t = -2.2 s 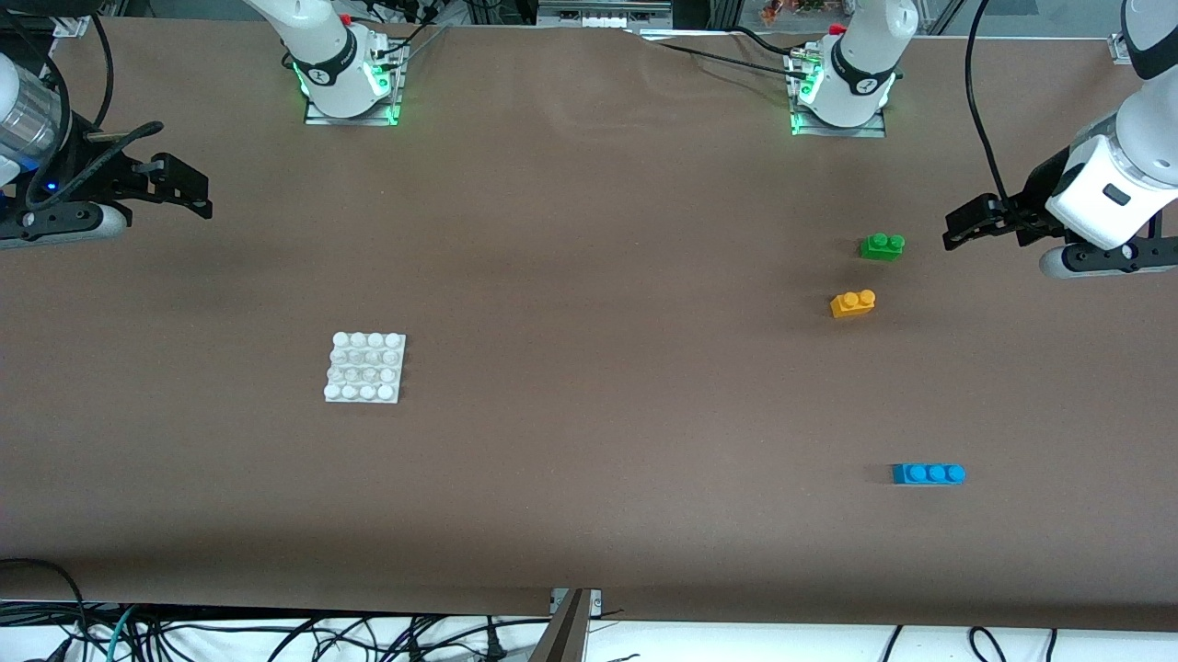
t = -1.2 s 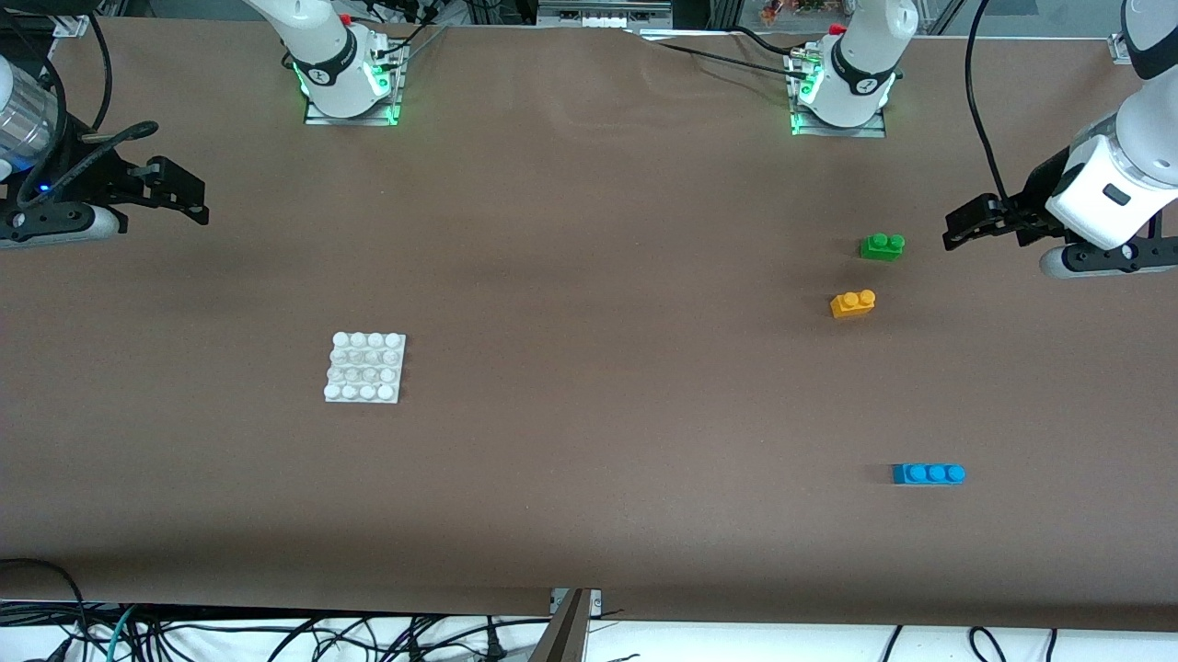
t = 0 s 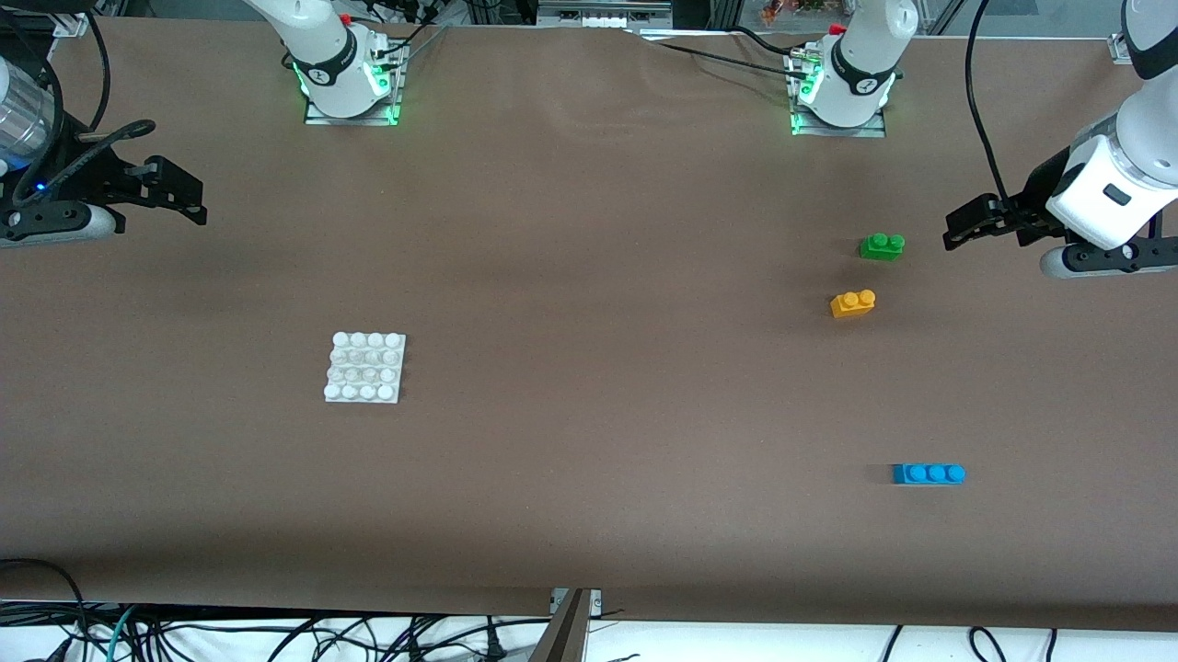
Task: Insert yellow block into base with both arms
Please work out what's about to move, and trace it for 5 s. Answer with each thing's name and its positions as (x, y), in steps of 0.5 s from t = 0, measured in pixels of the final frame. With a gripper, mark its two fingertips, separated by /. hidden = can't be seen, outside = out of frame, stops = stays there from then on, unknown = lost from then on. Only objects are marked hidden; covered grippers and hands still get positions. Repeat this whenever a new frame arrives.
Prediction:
robot's right gripper: (127, 226)/(201, 219) (126, 226)/(200, 219) (125, 226)/(198, 219) (121, 230)/(195, 223) (162, 285)/(229, 278) (256, 354)/(310, 354) (306, 374)/(354, 380) (315, 371)/(360, 376) stops

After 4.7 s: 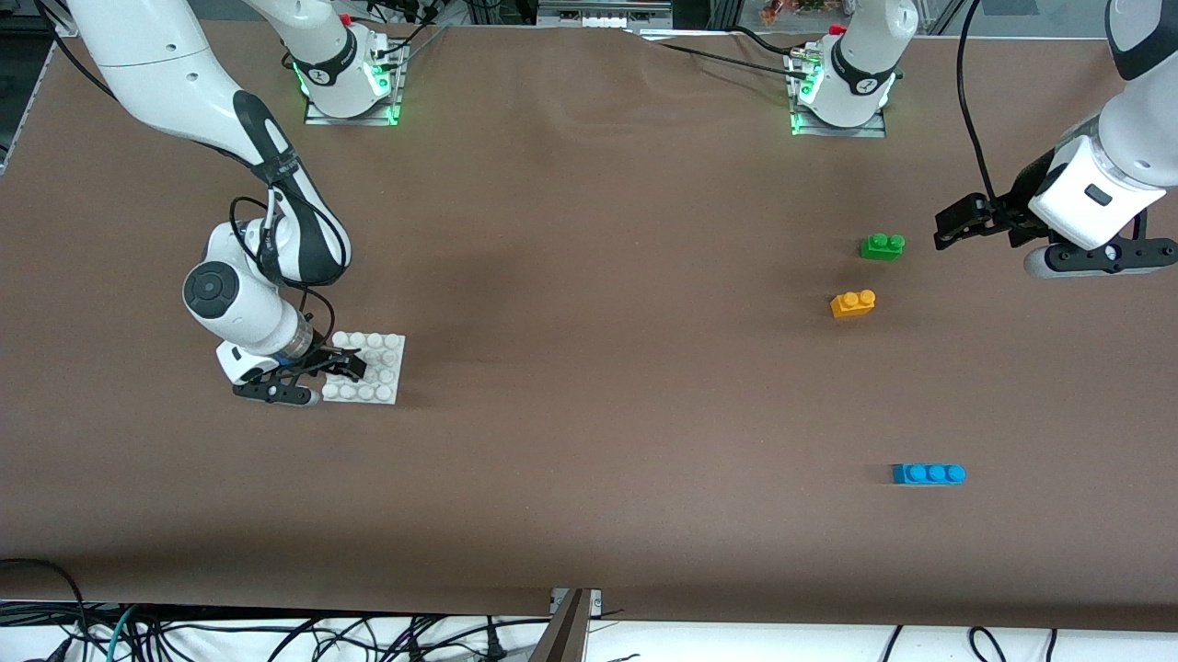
white studded base: (364, 368) (364, 368) (366, 368) (388, 364) (425, 360) (462, 364) (503, 368) (541, 373) (580, 362) (614, 349) (637, 349)
robot's right gripper: (317, 372)/(355, 377) (322, 374)/(359, 378) (329, 376)/(363, 380) (350, 373)/(384, 376) (387, 368)/(421, 371) (424, 372)/(458, 375) (465, 376)/(500, 381) (503, 380)/(537, 384) (543, 372)/(578, 374) (578, 358)/(614, 359) (601, 358)/(636, 360)

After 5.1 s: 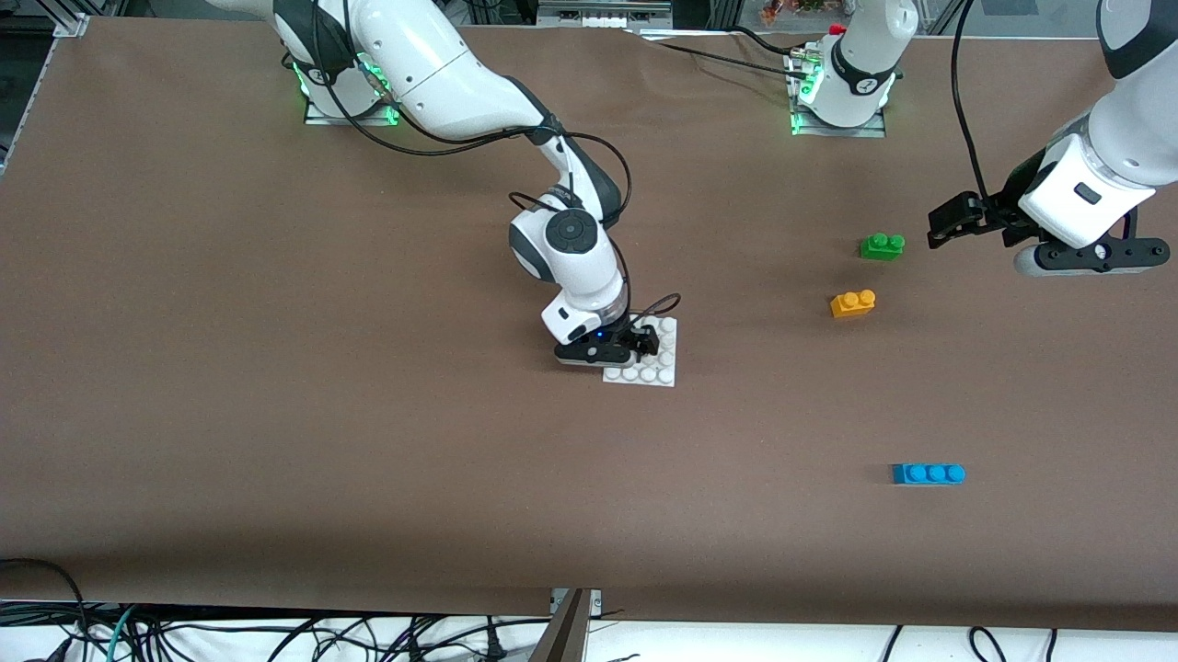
robot's left gripper: (932, 241)/(1001, 239) (932, 241)/(1001, 239) (932, 241)/(1001, 239) (931, 234)/(1000, 232) (908, 262)/(971, 258) (867, 318)/(922, 317) (839, 315)/(888, 313) (831, 309)/(878, 305) stops
robot's right gripper: (604, 356)/(639, 359) (623, 348)/(658, 349) (619, 353)/(660, 356) (550, 364)/(600, 372) (354, 338)/(414, 341) (198, 268)/(264, 269) (162, 243)/(232, 246) (152, 239)/(221, 245) (147, 240)/(219, 246) (159, 239)/(228, 245) (148, 246)/(218, 249)

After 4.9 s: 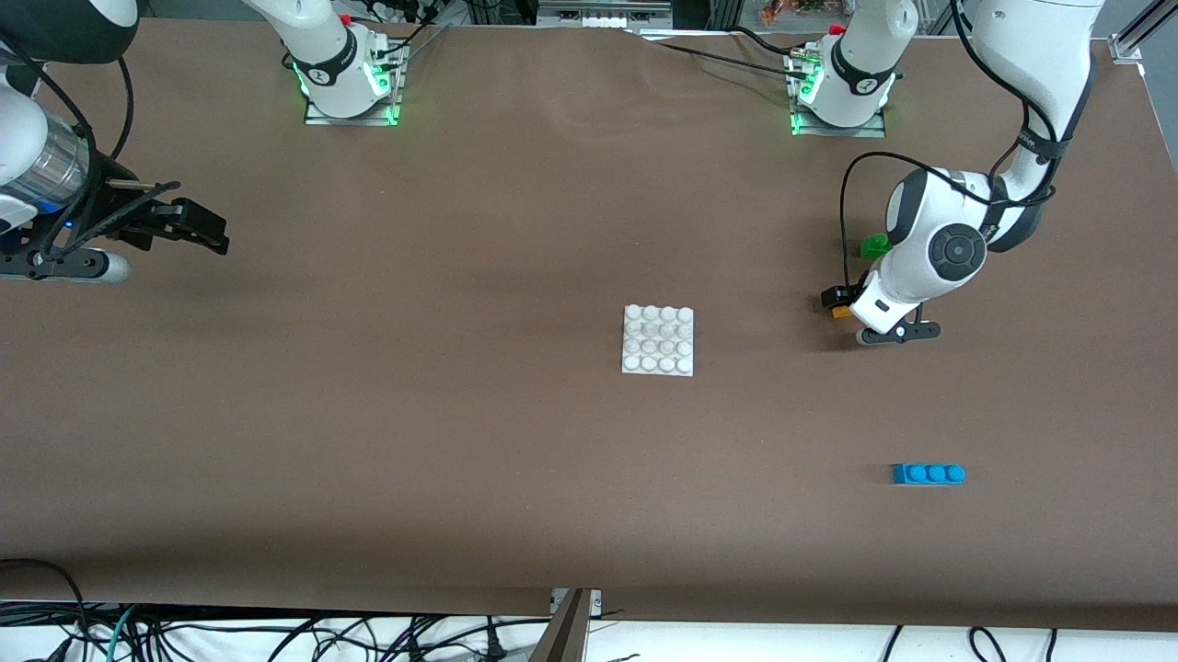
yellow block: (852, 303) (851, 305) (838, 312) (830, 316) hidden hidden hidden hidden hidden hidden hidden
robot's left gripper: (831, 304)/(877, 299) (838, 304)/(871, 301) (851, 305)/(887, 302) (767, 312)/(806, 312) (666, 319)/(702, 317) (649, 321)/(684, 319) stops

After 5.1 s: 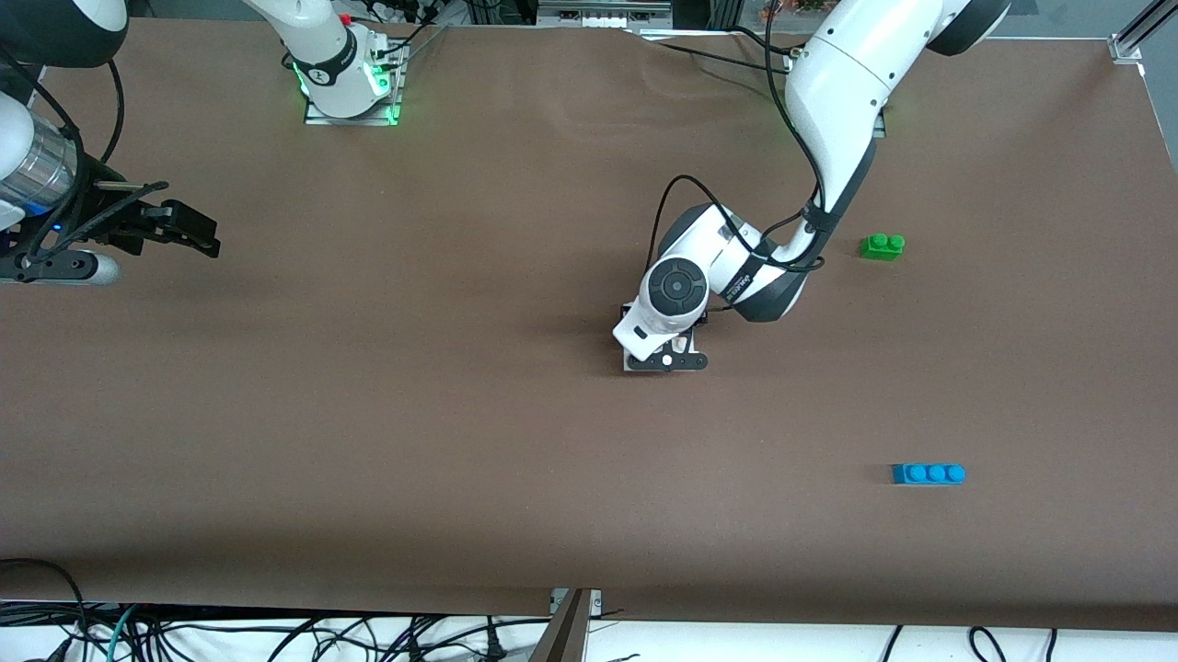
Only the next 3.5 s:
robot's left gripper: (640, 321)/(678, 321) (634, 325)/(685, 325) (745, 311)/(809, 301) (904, 293)/(975, 287) (938, 265)/(1012, 263) (945, 242)/(1017, 242) (945, 236)/(1017, 235) (942, 233)/(1014, 233)

